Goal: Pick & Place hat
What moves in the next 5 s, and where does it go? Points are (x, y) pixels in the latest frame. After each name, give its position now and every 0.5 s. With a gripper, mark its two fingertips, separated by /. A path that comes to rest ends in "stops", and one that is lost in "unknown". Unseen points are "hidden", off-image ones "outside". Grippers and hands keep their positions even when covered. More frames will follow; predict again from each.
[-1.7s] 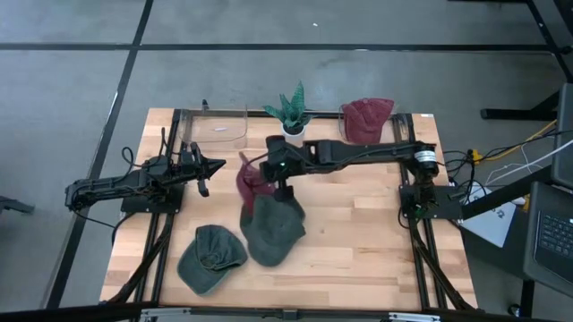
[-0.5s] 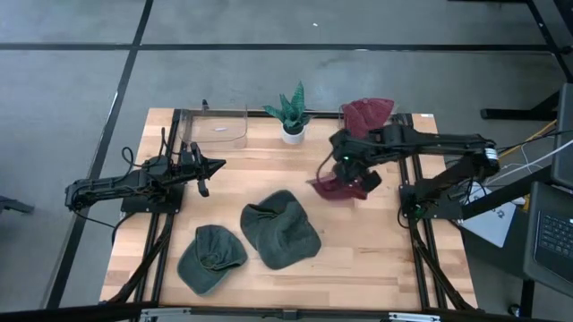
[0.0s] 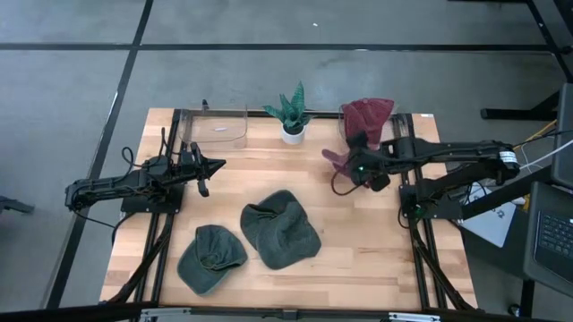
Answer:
maroon baseball cap: (349, 165) (338, 176) (328, 185) (322, 192) (322, 196) (323, 196) (323, 196) (323, 196) (322, 195) (324, 195) (328, 197)
robot's right gripper: (355, 158)/(355, 158) (346, 187)/(346, 187) (337, 202)/(337, 201) (335, 215)/(335, 211) (331, 216)/(335, 209) (340, 199)/(348, 196) (338, 208)/(345, 204) (342, 208)/(343, 197) (338, 208)/(338, 198) (336, 203)/(336, 201) (346, 199)/(345, 198)

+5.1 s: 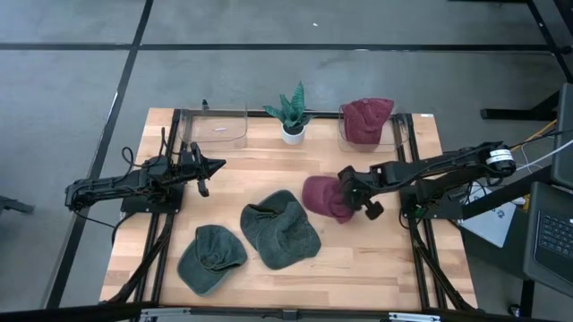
maroon baseball cap: (329, 198) (334, 201) (335, 205) (334, 207) (334, 207) (334, 207) (334, 207) (335, 207) (340, 207) (348, 210) (348, 211)
robot's right gripper: (347, 198)/(347, 198) (349, 194)/(349, 194) (348, 194)/(348, 193) (347, 197)/(342, 194) (348, 181)/(347, 169) (338, 176)/(346, 179) (331, 197)/(340, 203) (325, 202)/(335, 207) (335, 201)/(345, 205) (343, 207)/(354, 211) (350, 196)/(362, 199)

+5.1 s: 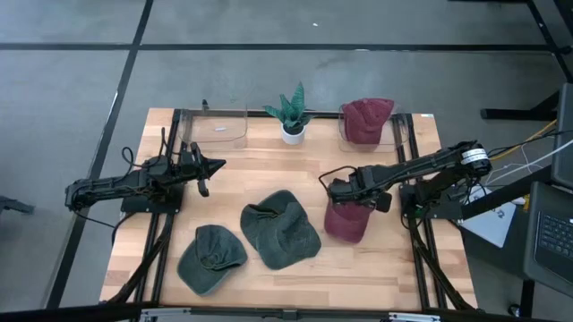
maroon baseball cap: (348, 211) (348, 211) (348, 211) (347, 210) (344, 207) (339, 202) (339, 194) (345, 183) (354, 159) (366, 137) (380, 115)
robot's right gripper: (349, 197)/(361, 201) (348, 200)/(358, 204) (349, 202)/(354, 204) (350, 200)/(351, 201) (346, 194)/(347, 194) (341, 188)/(341, 188) (343, 184)/(343, 184) (350, 173)/(350, 173) (362, 146)/(362, 146) (379, 119)/(379, 119) (393, 106)/(393, 106)

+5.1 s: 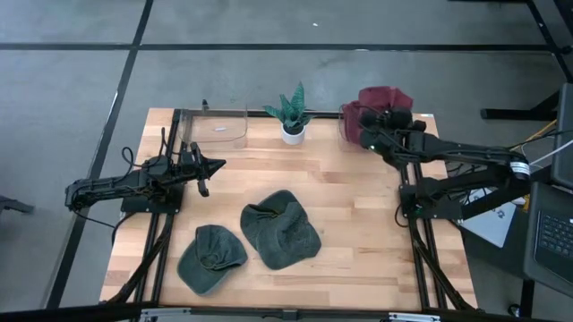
maroon baseball cap: (383, 111) (373, 108) (353, 109) (364, 106) (365, 110) (370, 116) (369, 120) stops
robot's right gripper: (391, 105)/(391, 105) (378, 101)/(378, 101) (362, 98)/(362, 98) (376, 93)/(377, 93) (376, 98)/(376, 98) (377, 108)/(378, 108) (375, 117)/(376, 117) (372, 123)/(373, 123) (364, 120)/(368, 119) (375, 109)/(385, 109) (369, 104)/(373, 104)

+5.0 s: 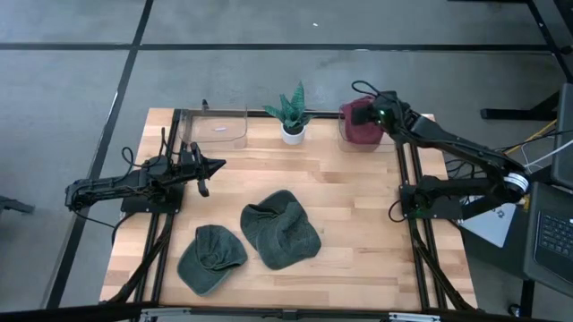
robot's right gripper: (369, 104)/(373, 104) (370, 109)/(370, 109) (365, 109)/(366, 109) (355, 113)/(355, 113) (348, 164)/(348, 163) (359, 197)/(358, 195) (364, 206)/(363, 204) (364, 207)/(364, 205) (368, 206)/(368, 204) (362, 200)/(362, 199) (362, 200)/(361, 199)

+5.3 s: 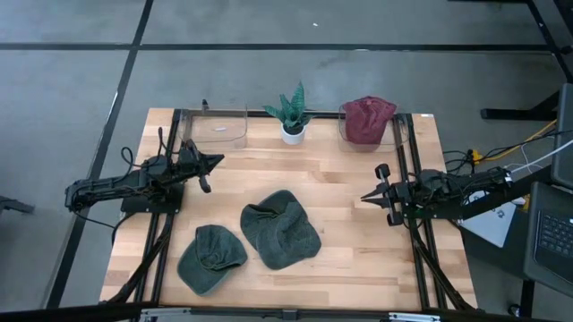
robot's left gripper: (224, 155)/(224, 156) (224, 161)/(224, 161) (226, 171)/(226, 171) (233, 177)/(233, 178) (246, 196)/(246, 196) (264, 217)/(264, 217) (280, 236)/(275, 243) (292, 245)/(283, 252) (289, 235)/(280, 241) (286, 237)/(280, 242) (284, 238)/(284, 239)

